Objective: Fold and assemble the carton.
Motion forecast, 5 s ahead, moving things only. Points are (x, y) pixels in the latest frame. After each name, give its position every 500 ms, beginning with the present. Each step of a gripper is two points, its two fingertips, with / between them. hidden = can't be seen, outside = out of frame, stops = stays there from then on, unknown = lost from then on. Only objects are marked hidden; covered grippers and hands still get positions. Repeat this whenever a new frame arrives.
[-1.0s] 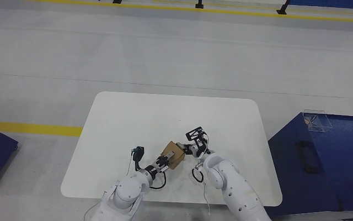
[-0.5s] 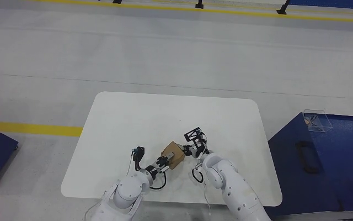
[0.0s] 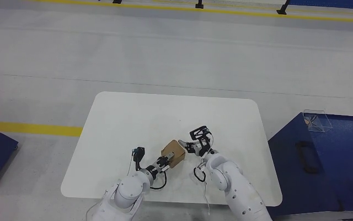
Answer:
brown cardboard carton: (173, 154) (173, 154) (172, 152) (172, 153) (171, 153) (171, 152) (169, 153) (166, 155) (165, 157) (167, 157) (173, 156)
robot's left gripper: (165, 164)/(173, 152) (165, 160)/(171, 150) (164, 159)/(171, 150) (164, 160)/(171, 151) (164, 160)/(171, 150) (161, 157)/(169, 147) (155, 155)/(175, 152) (145, 152)/(172, 161) (146, 150)/(173, 167) (151, 151)/(176, 169) (160, 153)/(172, 162)
robot's right gripper: (178, 142)/(202, 130) (177, 144)/(201, 132) (177, 145)/(201, 132) (178, 142)/(202, 131) (175, 145)/(198, 132) (175, 142)/(199, 130) (177, 139)/(199, 126) (164, 147)/(181, 126) (169, 142)/(189, 126) (177, 136)/(199, 124) (177, 136)/(199, 124)

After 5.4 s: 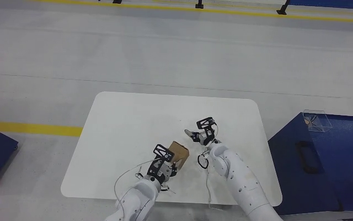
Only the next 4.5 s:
brown cardboard carton: (177, 155) (178, 155) (174, 159) (180, 165) (185, 168) (188, 170) (190, 171) stops
robot's left gripper: (168, 151)/(180, 159) (168, 151)/(181, 159) (170, 158)/(178, 165) (182, 167)/(187, 176) (196, 168)/(208, 189) (185, 154)/(202, 163) (186, 154)/(186, 154) (190, 156)/(190, 156) stops
robot's right gripper: (184, 131)/(207, 122) (186, 131)/(209, 122) (208, 126)/(231, 120) stops

